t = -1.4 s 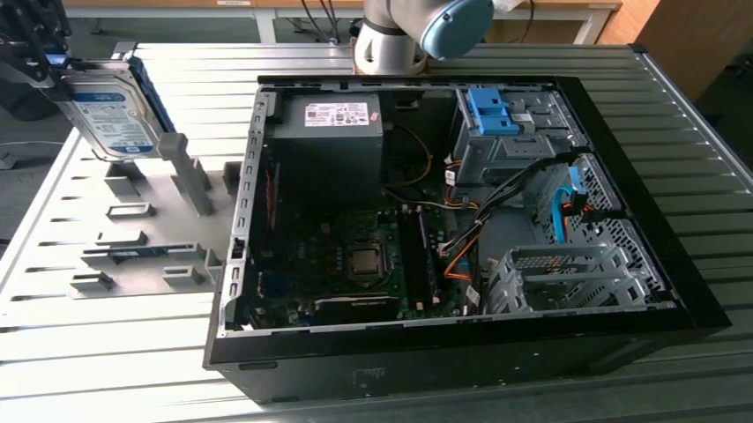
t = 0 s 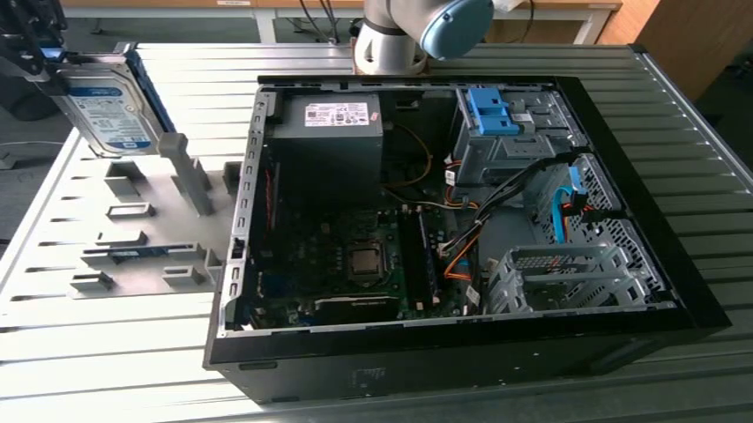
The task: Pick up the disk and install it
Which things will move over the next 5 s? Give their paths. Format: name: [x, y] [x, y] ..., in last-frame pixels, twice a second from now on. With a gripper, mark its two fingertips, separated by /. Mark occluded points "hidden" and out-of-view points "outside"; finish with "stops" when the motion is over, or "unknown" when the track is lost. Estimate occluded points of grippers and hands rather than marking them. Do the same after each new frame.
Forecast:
hard disk in blue caddy: [113, 105] [111, 101] [109, 98] [106, 95] [105, 93] [102, 89] [100, 86] [98, 83] [96, 81] [94, 78] [91, 75]
gripper: [72, 80]/[63, 95] [69, 76]/[60, 91] [67, 73]/[58, 88] [65, 69]/[55, 85] [62, 66]/[53, 81] [60, 62]/[50, 78] [58, 59]/[48, 74] [55, 56]/[45, 71] [53, 52]/[43, 68] [51, 49]/[41, 64] [49, 46]/[38, 61]

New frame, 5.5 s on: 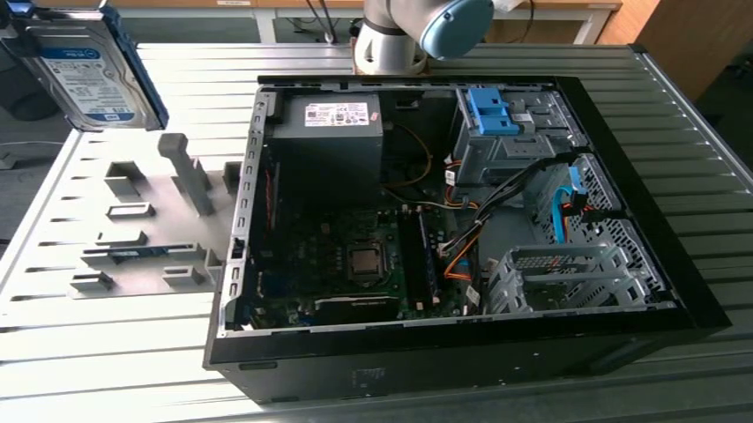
hard disk in blue caddy: [89, 73] [88, 70] [86, 68] [85, 66] [82, 62] [80, 58] [77, 55] [74, 50] [71, 46] [68, 41] [63, 35]
gripper: [47, 43]/[36, 58] [44, 40]/[34, 55] [43, 37]/[32, 52] [40, 33]/[29, 48] [37, 29]/[26, 44] [35, 25]/[23, 40] [31, 20]/[19, 35] [28, 15]/[16, 30] [25, 10]/[12, 25] [21, 5]/[8, 20] outside/[2, 12]

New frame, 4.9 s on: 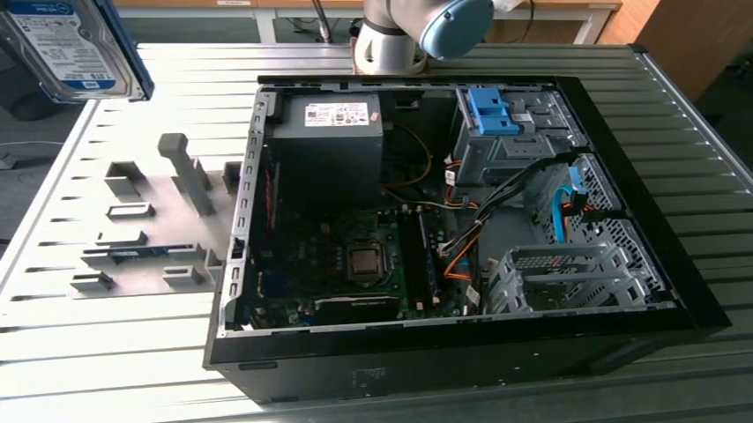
hard disk in blue caddy: [64, 35] [61, 32] [58, 27] [55, 22] [51, 15] [46, 8] [41, 2] [39, 1] [41, 0] [47, 0] [57, 0]
gripper: outside/[3, 13] outside outside outside outside outside outside outside outside outside outside

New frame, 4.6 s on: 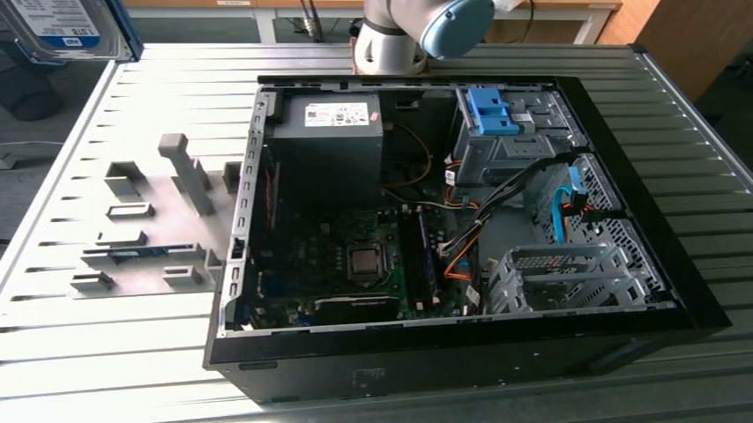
hard disk in blue caddy: [48, 0] [60, 0] [71, 0] [81, 0] [89, 0] [98, 0] [106, 0] [114, 0] [112, 2] [109, 6] [103, 13]

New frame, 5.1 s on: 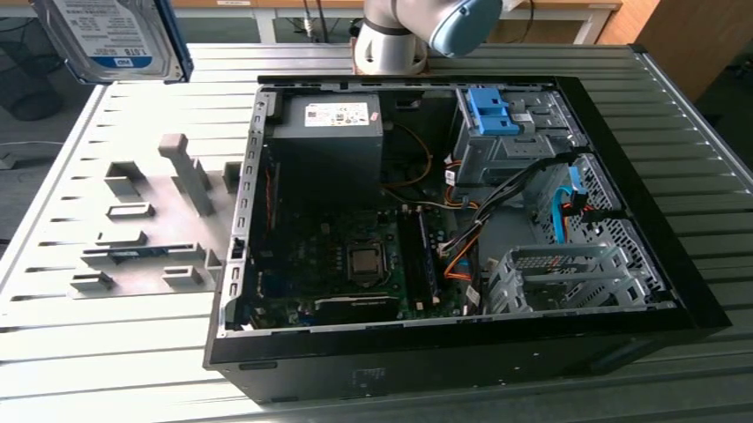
hard disk in blue caddy: [102, 14] [106, 14] [109, 15] [112, 15] [116, 15] [119, 15] [122, 15] [126, 15] [134, 15] [147, 15] [159, 15]

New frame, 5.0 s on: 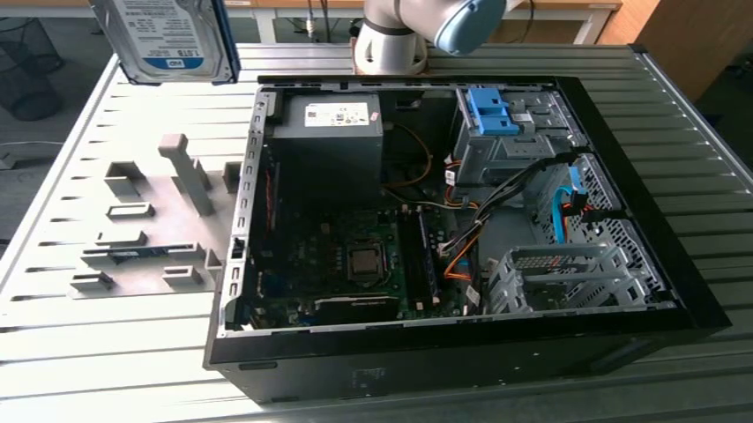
hard disk in blue caddy: [159, 15] [165, 15] [172, 15] [179, 15] [180, 17] [179, 20] [178, 24] [177, 27] [193, 27] [210, 27] [226, 27]

